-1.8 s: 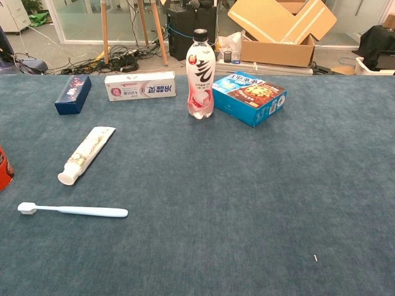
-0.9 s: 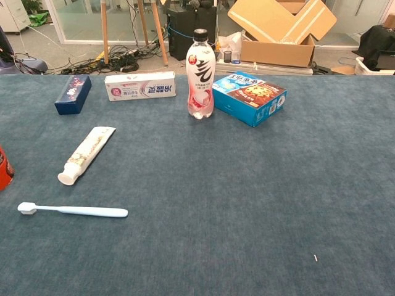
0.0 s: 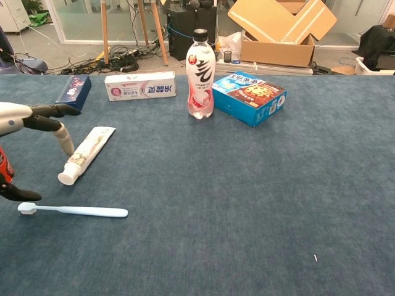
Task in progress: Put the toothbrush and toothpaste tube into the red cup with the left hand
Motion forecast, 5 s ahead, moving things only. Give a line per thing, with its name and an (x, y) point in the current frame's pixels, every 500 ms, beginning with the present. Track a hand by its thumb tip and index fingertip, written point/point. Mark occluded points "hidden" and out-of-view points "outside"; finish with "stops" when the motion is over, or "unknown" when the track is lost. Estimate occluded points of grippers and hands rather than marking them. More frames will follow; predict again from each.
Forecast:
light blue toothbrush: (73, 211) (73, 211) (73, 211) (73, 211) (73, 211) (73, 211) (71, 212) (65, 210) (58, 191) (43, 131) (23, 86)
left robot hand: (40, 198)/(70, 154) (67, 212)/(81, 183) (86, 213)/(95, 187) (89, 224)/(97, 200) (90, 220)/(94, 203) (90, 217)/(91, 206) (90, 217)/(89, 206) (86, 212)/(83, 201) (78, 191)/(73, 180) (60, 132)/(53, 121) (36, 90)/(24, 80)

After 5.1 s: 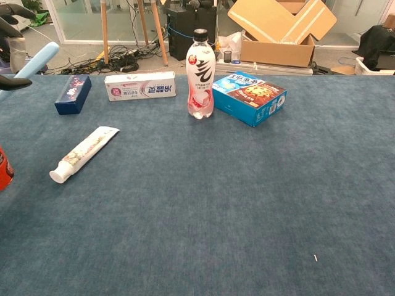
light blue toothbrush: (19, 78) (7, 75) (3, 73) (2, 84) hidden hidden hidden hidden hidden hidden hidden
left robot hand: (31, 82)/(18, 73) (12, 86)/(3, 75) outside outside outside (0, 120)/(1, 82) (30, 120)/(42, 81) (55, 143)/(70, 108) (73, 164)/(91, 125) (80, 175)/(102, 125) (72, 176)/(93, 125)

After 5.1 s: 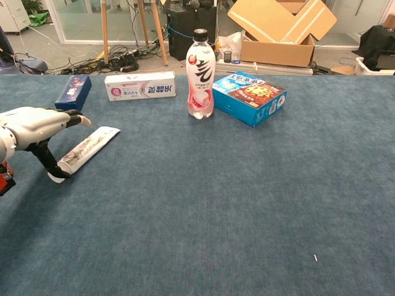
white toothpaste tube: (84, 153) (83, 151) (82, 149) (81, 149) (81, 149) (81, 149) (81, 149) (81, 149) (80, 148) (84, 142) (90, 125)
left robot hand: (69, 176)/(90, 125) (58, 171)/(76, 121) (51, 163)/(67, 113) (58, 164)/(74, 114) (76, 164)/(89, 120) (90, 157)/(93, 129) (90, 154)/(90, 135) (90, 155)/(88, 138) (90, 155)/(85, 138) (91, 149)/(87, 132) (95, 134)/(89, 115)

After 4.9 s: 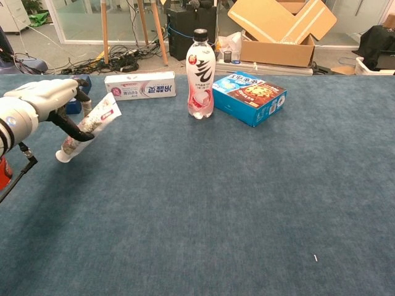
white toothpaste tube: (89, 128) (96, 114) (101, 82) (48, 43) hidden hidden hidden hidden hidden hidden hidden
left robot hand: (93, 136)/(88, 118) (101, 124)/(94, 104) (106, 94)/(94, 67) (59, 53)/(44, 22) outside outside outside outside outside outside outside

